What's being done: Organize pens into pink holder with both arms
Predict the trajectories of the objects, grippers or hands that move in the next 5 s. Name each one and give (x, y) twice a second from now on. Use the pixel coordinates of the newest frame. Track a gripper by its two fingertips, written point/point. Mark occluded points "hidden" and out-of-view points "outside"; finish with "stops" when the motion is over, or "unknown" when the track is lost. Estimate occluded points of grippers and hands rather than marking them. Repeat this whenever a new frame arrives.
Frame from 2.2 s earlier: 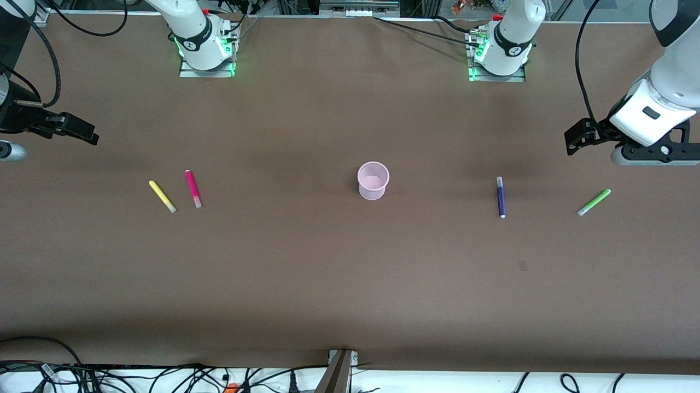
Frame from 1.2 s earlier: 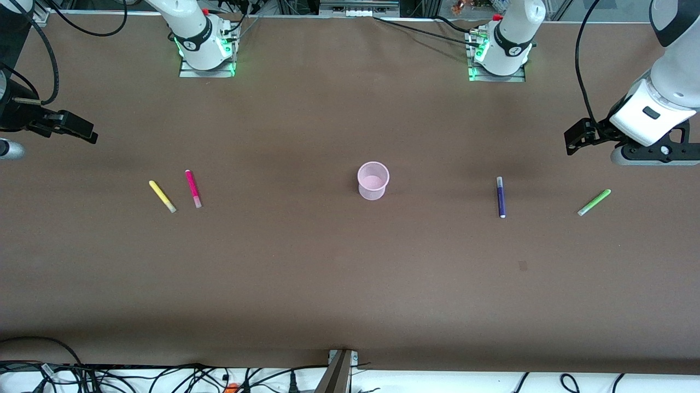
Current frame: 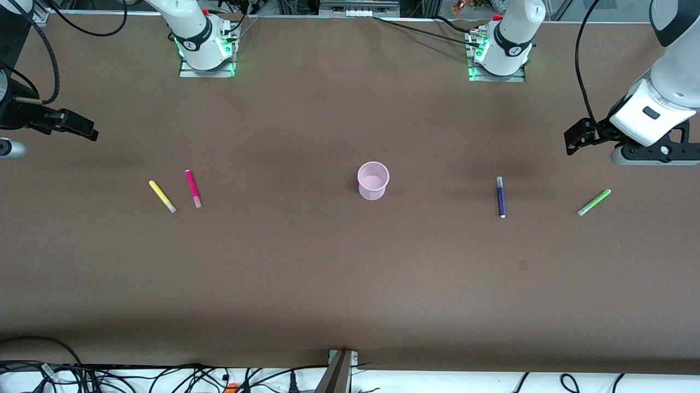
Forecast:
pink pen: (194, 189) (194, 189) (194, 189) (194, 189) (194, 189) (194, 189) (194, 189) (194, 189) (198, 189) (209, 191) (220, 192)
robot's left gripper: (568, 151)/(612, 152) (568, 151)/(612, 152) (566, 155)/(610, 156) (536, 198)/(574, 199) (515, 220)/(548, 222) (507, 222)/(539, 224) (496, 220)/(525, 222) (492, 211)/(520, 214) (490, 206)/(516, 209) (490, 207)/(510, 210) (495, 208)/(506, 210)
robot's right gripper: (53, 131)/(95, 137) (54, 124)/(96, 131) (93, 155)/(133, 159) (136, 185)/(170, 185) (162, 182)/(192, 175) (177, 184)/(199, 177) (185, 184)/(197, 180) (186, 184)/(198, 180) (189, 184)/(194, 182) (179, 194)/(185, 192) (205, 191)/(210, 187)

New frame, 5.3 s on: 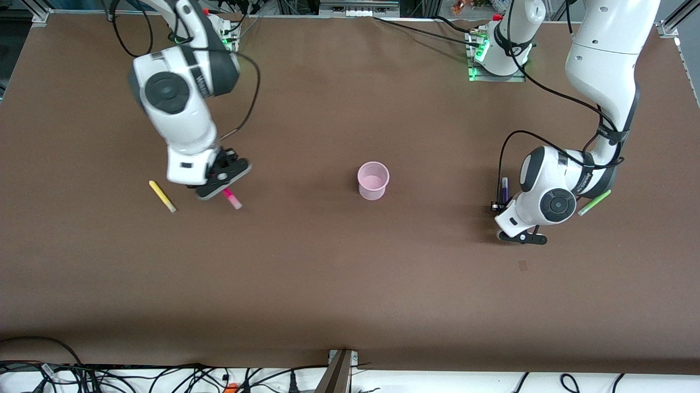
pink pen: (226, 193) (279, 183) (332, 172) (348, 164) (352, 164) (357, 168) (359, 173) (361, 171) (362, 170) (364, 173) (367, 178)
robot's right gripper: (214, 187)/(220, 183) (286, 182)/(289, 178) (330, 174)/(331, 169) (339, 165)/(340, 162) (344, 166)/(345, 163) (350, 168)/(351, 166) (351, 174)/(352, 171) (354, 173)/(355, 170) (357, 170)/(357, 168) (356, 171)/(357, 167) (359, 168)/(361, 157)

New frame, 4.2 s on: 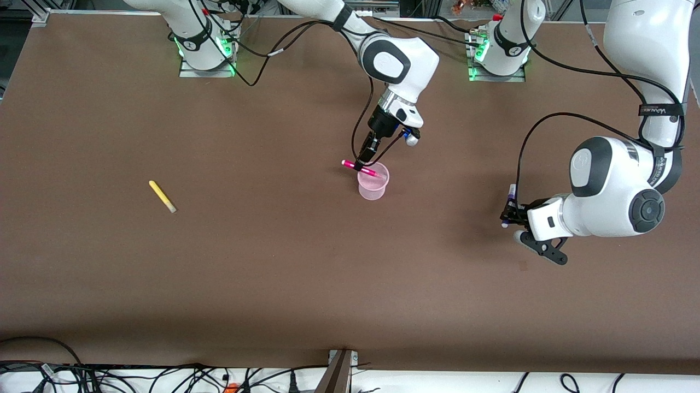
purple pen: (509, 206) (509, 206) (509, 206) (471, 203) (428, 198) (389, 192) hidden hidden hidden hidden hidden
robot's left gripper: (501, 216)/(506, 219) (501, 217)/(506, 220) (500, 217)/(505, 220) (469, 212)/(474, 216) (417, 208)/(422, 213) (377, 196)/(382, 201) (369, 192)/(374, 196) (365, 193)/(370, 197) (364, 195)/(368, 199) (358, 193)/(362, 197) (351, 182)/(371, 197)
robot's right gripper: (356, 171)/(357, 168) (358, 170)/(359, 161) (347, 170)/(354, 156) (197, 165)/(236, 145) (92, 166)/(142, 157) (62, 173)/(108, 170) (69, 173)/(110, 171) (86, 176)/(125, 176) (71, 171)/(110, 174) (64, 163)/(102, 169) (54, 149)/(93, 157)

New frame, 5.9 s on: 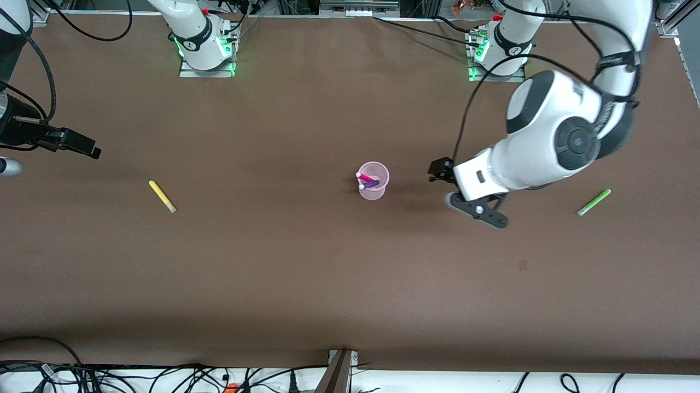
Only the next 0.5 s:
robot's left gripper: (432, 177)/(464, 194) (486, 172)/(526, 188)

